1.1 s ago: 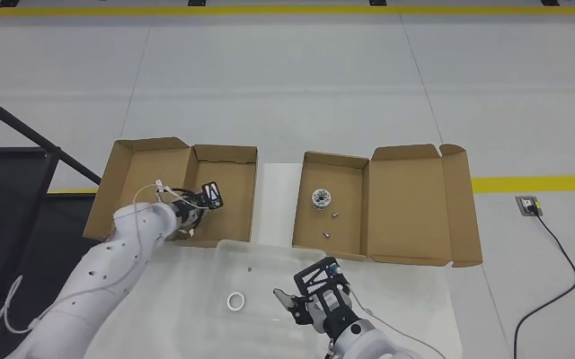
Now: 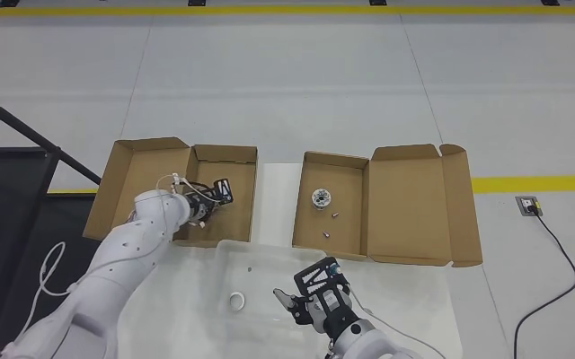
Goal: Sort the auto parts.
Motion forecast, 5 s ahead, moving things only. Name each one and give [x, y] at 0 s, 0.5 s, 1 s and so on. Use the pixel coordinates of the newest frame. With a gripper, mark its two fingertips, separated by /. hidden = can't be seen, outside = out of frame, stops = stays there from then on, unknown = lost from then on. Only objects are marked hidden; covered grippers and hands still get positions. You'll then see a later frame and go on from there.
robot's left gripper: [213, 199]/[215, 206] [207, 187]/[216, 218] [201, 163]/[212, 208] [198, 176]/[207, 234] [229, 223]/[224, 287] [245, 253]/[231, 317] [234, 267]/[214, 320] [243, 267]/[231, 305] [248, 282]/[237, 309] [247, 285]/[237, 307] [248, 287]/[240, 305]

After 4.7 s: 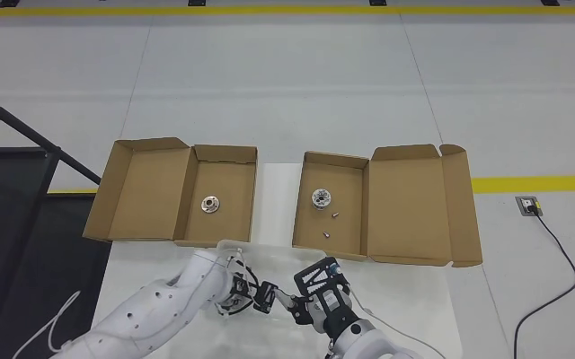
white ring: hidden hidden hidden hidden hidden hidden [214, 218] [225, 211] [227, 205] stops
robot's left gripper: [248, 286]/[239, 307] [247, 289]/[241, 304] [250, 285]/[250, 286] [233, 242]/[233, 243] [215, 217]/[215, 218] [206, 216]/[206, 217] [220, 209]/[221, 210] [229, 208]/[229, 209] [224, 184]/[233, 222] [219, 160]/[236, 205] [189, 154]/[226, 200]

